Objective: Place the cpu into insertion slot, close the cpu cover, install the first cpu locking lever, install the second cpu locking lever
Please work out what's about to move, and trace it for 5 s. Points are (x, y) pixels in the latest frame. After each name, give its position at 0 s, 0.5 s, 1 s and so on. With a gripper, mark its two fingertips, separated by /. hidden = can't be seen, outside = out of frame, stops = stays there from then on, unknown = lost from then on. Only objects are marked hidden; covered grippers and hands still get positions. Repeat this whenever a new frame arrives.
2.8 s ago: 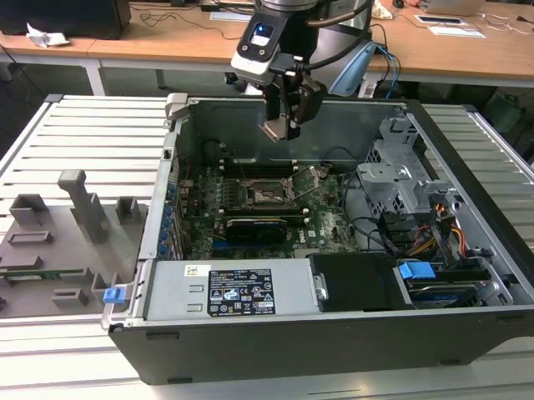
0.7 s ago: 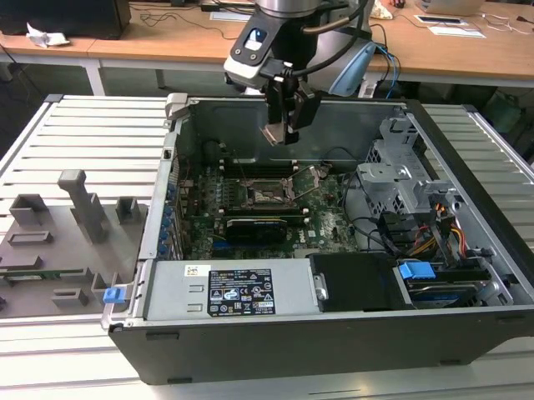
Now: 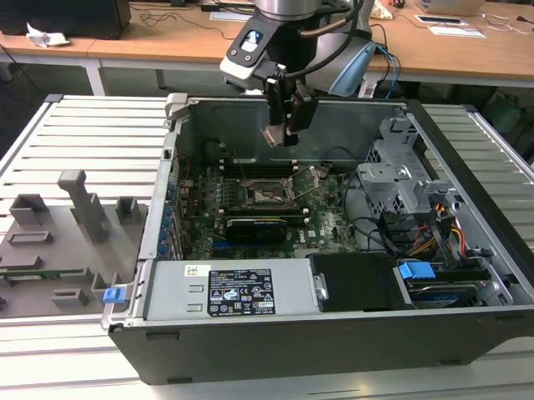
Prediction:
square silver CPU: (279, 134) (280, 137) (281, 139) (281, 142) (281, 145) (281, 148) (281, 151) (280, 153) (280, 155) stops
gripper: (289, 146)/(277, 129) (288, 148)/(278, 131) (286, 151)/(280, 134) (285, 154)/(282, 136) (284, 158)/(282, 140) (284, 160)/(281, 142) (282, 163)/(282, 145) (282, 167)/(281, 149) (283, 169)/(280, 151) stops

